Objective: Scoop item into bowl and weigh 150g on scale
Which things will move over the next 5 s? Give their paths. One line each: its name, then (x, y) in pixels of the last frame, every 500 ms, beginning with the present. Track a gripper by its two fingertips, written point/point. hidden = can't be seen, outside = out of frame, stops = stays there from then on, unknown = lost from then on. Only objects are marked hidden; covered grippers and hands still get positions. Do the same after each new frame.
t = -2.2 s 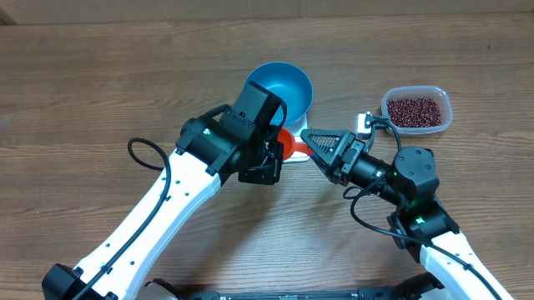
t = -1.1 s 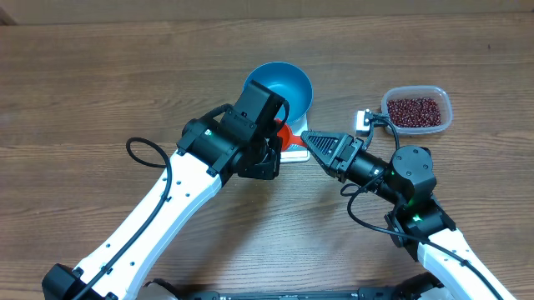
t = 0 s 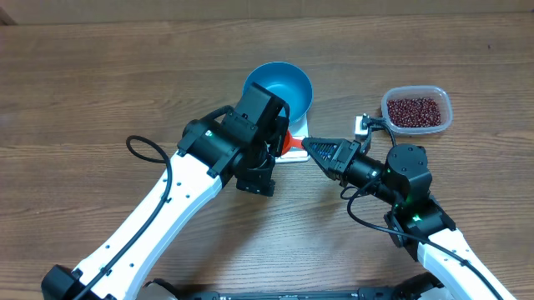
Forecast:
orange measuring scoop: (285, 140) (298, 143) (325, 141) (356, 139) (360, 141) stops
robot's left gripper: (272, 180)/(281, 134) (235, 184)/(252, 138) (218, 190)/(238, 145) stops
robot's right gripper: (305, 142)/(305, 142) (319, 145)/(319, 145) (344, 141)/(344, 141) (371, 143)/(371, 143) stops

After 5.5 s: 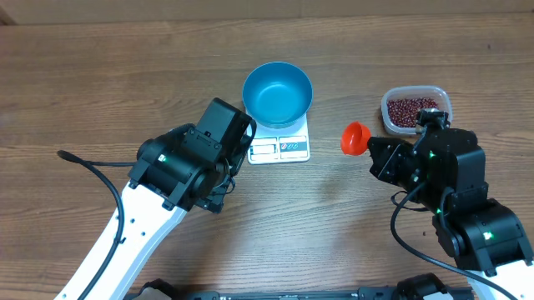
orange measuring scoop: (360, 140) (360, 139) (360, 138) (366, 135) (379, 130) (396, 128) (421, 123) (424, 124) (418, 122) (416, 120) (413, 119)
robot's left gripper: (217, 190)/(237, 146) (217, 190)/(237, 146) (217, 190)/(237, 146) (217, 190)/(237, 145) (220, 190)/(239, 145) (201, 197)/(224, 153) (194, 168)/(229, 140) (237, 133)/(237, 133) (249, 139)/(249, 139) (282, 142)/(282, 142) (294, 149)/(294, 149)
robot's right gripper: (373, 142)/(373, 142) (373, 141)/(373, 141) (373, 140)/(373, 140) (379, 138)/(379, 138) (385, 131)/(386, 131) (396, 128)/(396, 128) (424, 127)/(424, 127) (424, 125)/(424, 125) (422, 123)/(422, 123) stops

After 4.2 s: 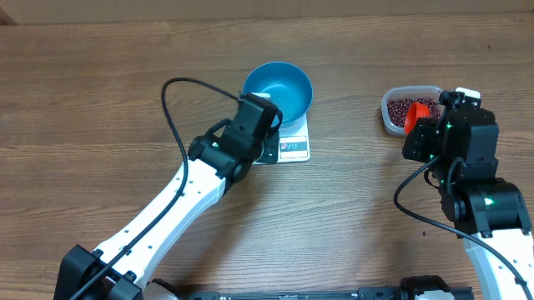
robot's left gripper: (265, 137)/(265, 137) (291, 146)/(291, 147) (293, 148)/(293, 148) (291, 146)/(291, 146) (288, 144)/(288, 144) stops

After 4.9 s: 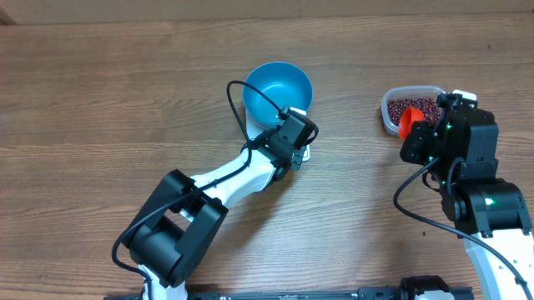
robot's left gripper: (284, 143)/(284, 143) (284, 143)/(284, 143) (285, 142)/(285, 142) (284, 142)/(285, 142) (284, 143)/(284, 143) (284, 145)/(284, 145) (284, 145)/(284, 145) (276, 147)/(276, 147) (237, 147)/(280, 160) (222, 150)/(268, 164) (222, 150)/(268, 164)

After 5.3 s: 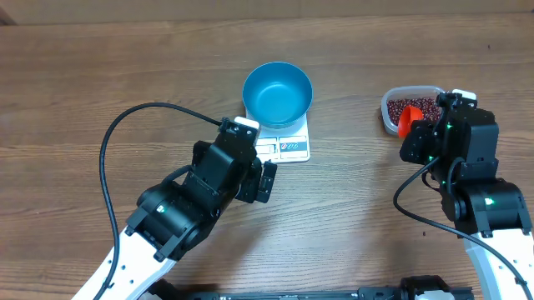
orange measuring scoop: (411, 123) (411, 123) (412, 123) (419, 119) (437, 106) (441, 100) (441, 98) (446, 98) (440, 106) (431, 112) (422, 113)
robot's right gripper: (417, 125)/(417, 125) (417, 125)/(417, 125) (417, 125)/(417, 125) (419, 124)/(419, 124) (445, 101)/(445, 101) (446, 75)/(446, 75) (448, 85)/(448, 85) (449, 86)/(449, 86) (442, 93)/(442, 93) (432, 101)/(432, 101) (418, 105)/(418, 105)

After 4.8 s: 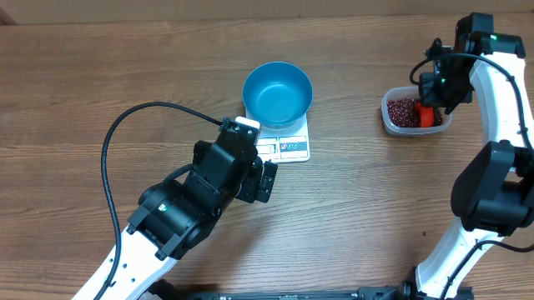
orange measuring scoop: (426, 112) (416, 113) (416, 114) (415, 114) (414, 114) (415, 114) (414, 112) (413, 111) (418, 109) (418, 104) (413, 98)
robot's right gripper: (425, 103)/(425, 103) (413, 108)/(413, 108) (420, 107)/(420, 107) (416, 106)/(416, 106) (417, 105)/(417, 105) (422, 107)/(422, 107) (420, 106)/(420, 106) (422, 102)/(422, 102) (434, 101)/(434, 101) (435, 98)/(435, 98) (432, 94)/(432, 94)

